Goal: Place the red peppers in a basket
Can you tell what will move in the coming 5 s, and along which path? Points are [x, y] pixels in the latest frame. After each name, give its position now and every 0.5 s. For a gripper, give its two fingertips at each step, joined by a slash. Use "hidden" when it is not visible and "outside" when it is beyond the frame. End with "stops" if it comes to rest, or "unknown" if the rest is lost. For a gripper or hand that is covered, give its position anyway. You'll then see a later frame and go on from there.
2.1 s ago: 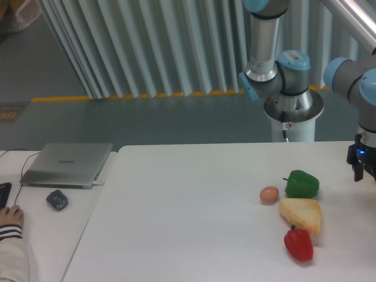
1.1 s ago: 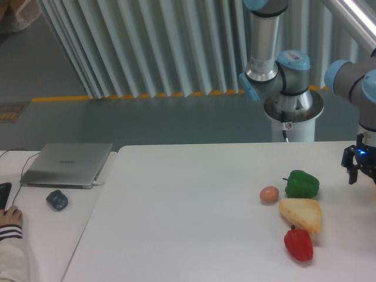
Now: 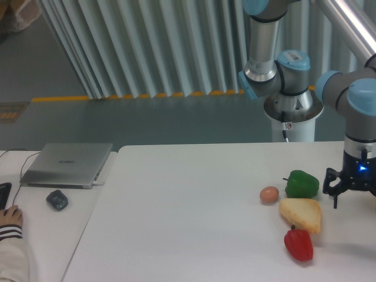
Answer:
gripper: outside/[337, 208] [334, 218]/[296, 216] [310, 225]/[274, 222] [318, 227]/[282, 225] [319, 230]/[284, 228] [320, 232]/[284, 231] [319, 236]/[284, 236] [318, 237]/[283, 237] [318, 238]/[283, 239] [322, 238]/[289, 240] [320, 239]/[293, 241]

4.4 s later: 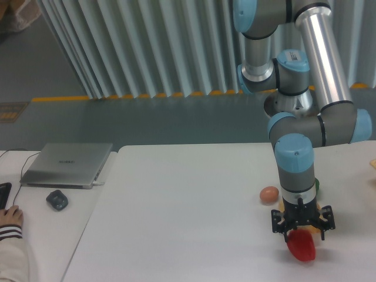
red bell pepper: [301, 245] [306, 247] [309, 247] [315, 242] [327, 222] [357, 203] hidden hidden hidden hidden hidden
gripper: [322, 238]/[289, 240] [321, 238]/[292, 241] [318, 239]/[298, 240] [321, 236]/[303, 238] [338, 214]/[318, 213] outside/[368, 185] outside outside outside outside outside

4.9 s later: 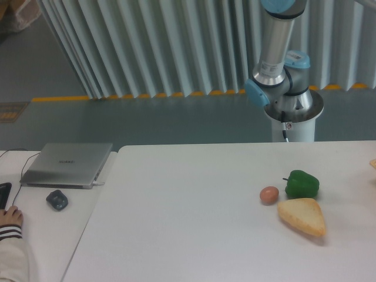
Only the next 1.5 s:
gripper: outside outside outside outside/[368, 173]

